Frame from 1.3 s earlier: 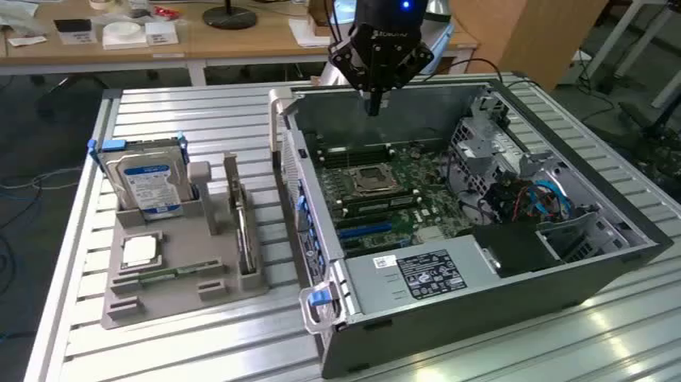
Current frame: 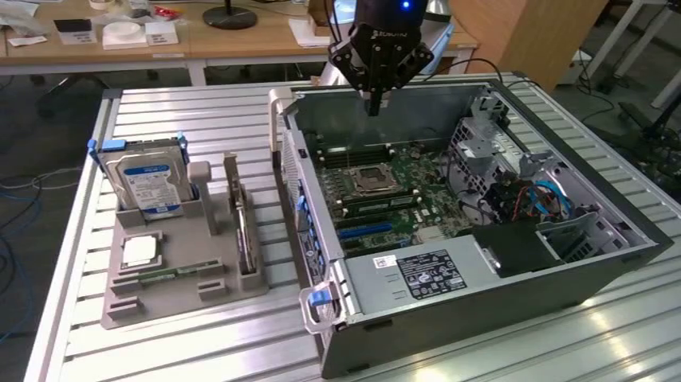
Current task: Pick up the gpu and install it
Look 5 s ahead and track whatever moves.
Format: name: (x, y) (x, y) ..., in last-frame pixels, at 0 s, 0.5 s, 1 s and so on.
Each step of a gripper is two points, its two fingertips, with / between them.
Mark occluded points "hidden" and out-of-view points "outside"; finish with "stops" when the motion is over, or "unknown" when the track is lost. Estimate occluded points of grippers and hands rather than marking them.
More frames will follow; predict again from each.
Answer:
black robot gripper: (371, 115)/(376, 115) (366, 115)/(370, 115) (360, 116)/(365, 116) (355, 116)/(360, 116) (349, 117)/(354, 117) (345, 117)/(350, 117) (341, 117)/(346, 117) (337, 118)/(342, 118) (333, 118)/(337, 118) (327, 119)/(332, 119) (320, 120)/(326, 120)

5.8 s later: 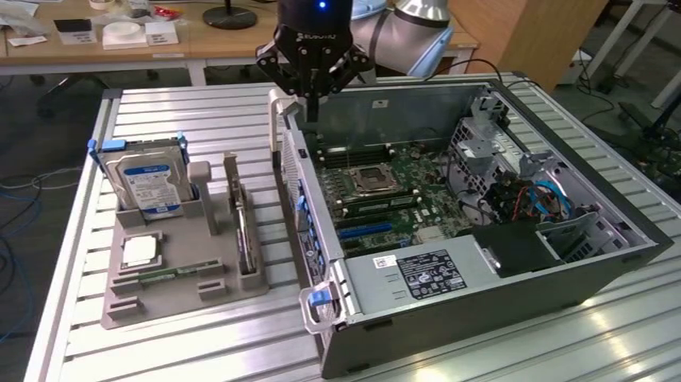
black robot gripper: (310, 121)/(315, 121) (303, 121)/(308, 121) (297, 122)/(302, 122) (291, 122)/(297, 122) (286, 123)/(291, 123) (280, 124)/(285, 124) (273, 125)/(279, 125) (266, 125)/(272, 125) (259, 126)/(265, 126) (251, 126)/(257, 126) (245, 128)/(251, 128)

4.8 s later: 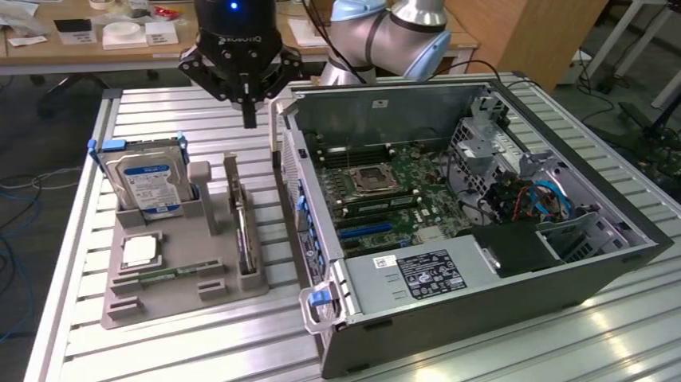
black robot gripper: (247, 127)/(253, 127) (242, 128)/(248, 128) (237, 129)/(244, 129) (235, 129)/(241, 129) (232, 129)/(238, 129) (232, 130)/(238, 130) (230, 134)/(237, 134) (230, 141)/(236, 141) (229, 148)/(235, 148) (227, 152)/(233, 152) (223, 155)/(230, 154)

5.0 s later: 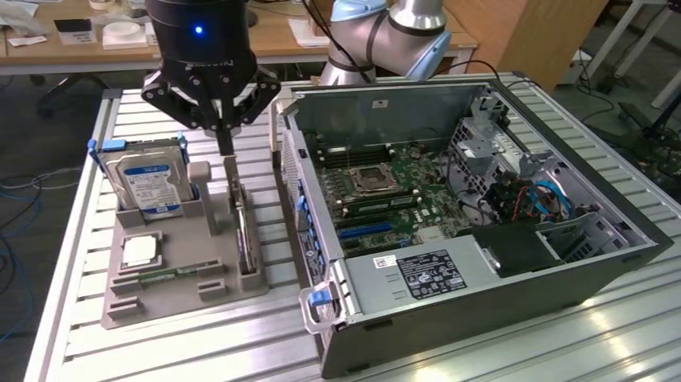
black robot gripper: (223, 155)/(230, 154) (223, 157)/(229, 156) (221, 159)/(228, 158) (219, 160)/(226, 159) (219, 160)/(226, 159) (219, 160)/(226, 159) (217, 161)/(227, 159) (213, 162)/(232, 160) (209, 164)/(236, 161) (204, 165)/(241, 161) (205, 170)/(242, 166)

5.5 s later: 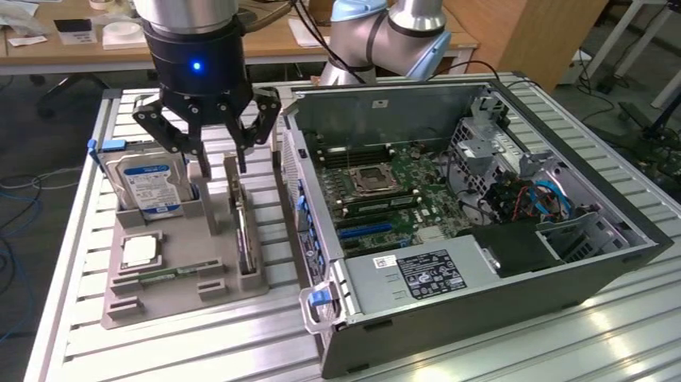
black robot gripper: (206, 176)/(243, 172) (207, 181)/(243, 177) (209, 187)/(244, 183) (210, 191)/(245, 187) (211, 195)/(245, 189) (214, 196)/(248, 191) (216, 197)/(250, 192) (218, 199)/(252, 194) (219, 201)/(252, 196) (219, 204)/(252, 199) (220, 208)/(253, 204)

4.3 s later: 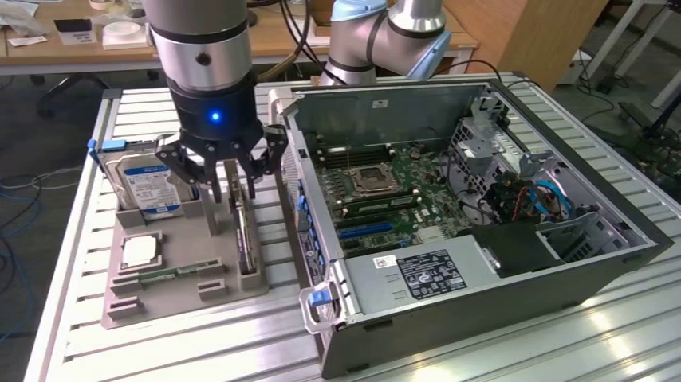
black robot gripper: (219, 203)/(252, 197) (220, 207)/(253, 202) (221, 211)/(253, 206) (222, 214)/(254, 210) (223, 218)/(254, 213) (223, 221)/(254, 215) (224, 223)/(254, 218) (224, 226)/(255, 221) stops

